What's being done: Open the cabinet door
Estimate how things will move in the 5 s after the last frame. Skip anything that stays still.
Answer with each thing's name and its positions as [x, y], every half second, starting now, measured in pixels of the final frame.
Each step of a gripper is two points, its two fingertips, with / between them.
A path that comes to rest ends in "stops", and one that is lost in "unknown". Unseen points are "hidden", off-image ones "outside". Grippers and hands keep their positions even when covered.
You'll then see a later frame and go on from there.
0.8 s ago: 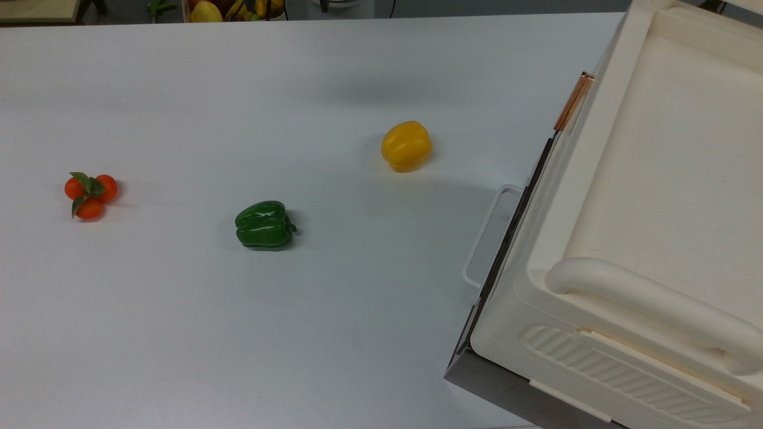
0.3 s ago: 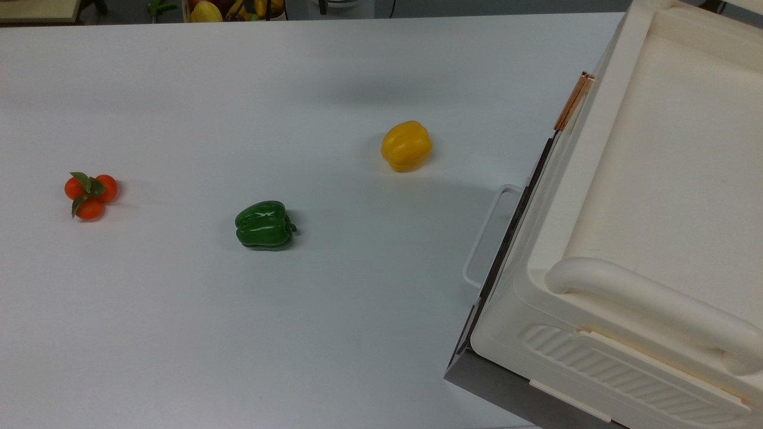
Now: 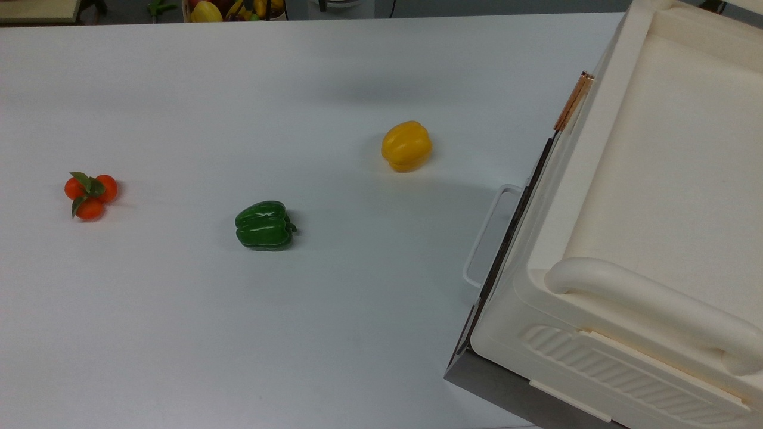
cream cabinet door with copper handle: [542, 189] [542, 189] [542, 189] [542, 189] [542, 189] [542, 189] [543, 190] [544, 191] [540, 189] [519, 177] [492, 177]
gripper: [259, 7]/[325, 7] [291, 18]/[357, 1] [357, 27]/outside [445, 38]/[472, 16] [505, 67]/[523, 50] [549, 77]/[562, 63] [575, 91]/[588, 77] [579, 90]/[585, 83] [577, 89]/[583, 82] [521, 74]/[528, 68] [460, 72]/[466, 68]

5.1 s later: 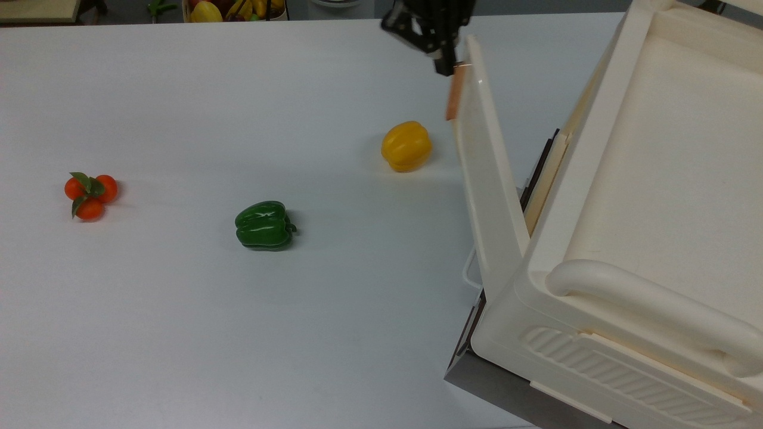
cream cabinet door with copper handle: [488, 176] [449, 185] [432, 194] [432, 194] [432, 194] [432, 194] [420, 203] [402, 223] [397, 229] [400, 225] [403, 222]
gripper: [446, 72]/[449, 70] [376, 92]/[379, 91] [324, 132]/[329, 130] [299, 131]/[304, 129] [343, 62]/[348, 59] [381, 84]/[385, 82] [353, 109]/[357, 107] [303, 124]/[309, 123] [278, 48]/[322, 26] outside outside

